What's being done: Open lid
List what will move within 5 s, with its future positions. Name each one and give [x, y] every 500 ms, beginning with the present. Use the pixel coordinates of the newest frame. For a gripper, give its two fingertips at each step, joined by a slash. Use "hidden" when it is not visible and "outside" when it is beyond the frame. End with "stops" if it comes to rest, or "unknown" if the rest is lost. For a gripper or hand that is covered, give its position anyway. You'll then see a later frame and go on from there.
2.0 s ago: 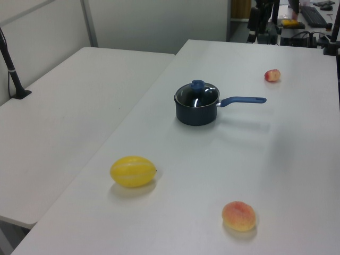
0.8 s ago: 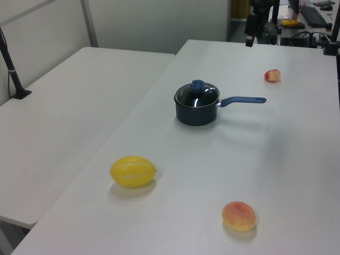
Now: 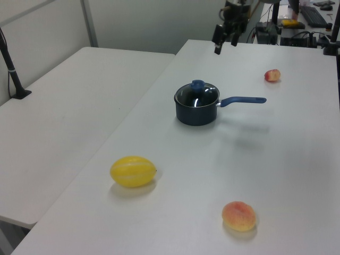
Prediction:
glass lid with blue knob: [197, 94] [197, 94] [197, 94] [197, 94] [197, 94] [197, 94] [195, 95] [195, 94] [194, 88] [202, 71] [233, 61]
gripper: [232, 46]/[217, 54] [219, 56]/[203, 63] [210, 66]/[195, 74] [203, 74]/[188, 83] [202, 79]/[187, 88] [200, 83]/[187, 92] [198, 86]/[189, 92] [198, 85]/[189, 91] [198, 76]/[188, 83] [206, 60]/[197, 67] [233, 49]/[226, 57]

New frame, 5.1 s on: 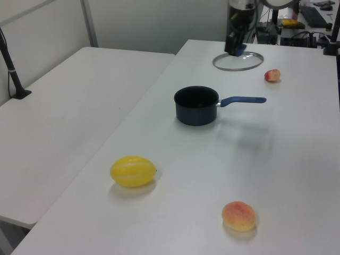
glass lid with blue knob: [238, 59] [263, 75] [290, 100] [292, 120] [282, 127] [272, 129] [268, 129] [268, 131] stops
gripper: [237, 49]/[231, 57] [259, 63]/[254, 72] [286, 90]/[286, 102] [284, 108]/[284, 120] [275, 116]/[275, 127] [265, 119]/[264, 130] [264, 116]/[263, 127] [264, 119]/[263, 130] [266, 116]/[265, 131] [265, 108]/[262, 127] [261, 73]/[252, 89]

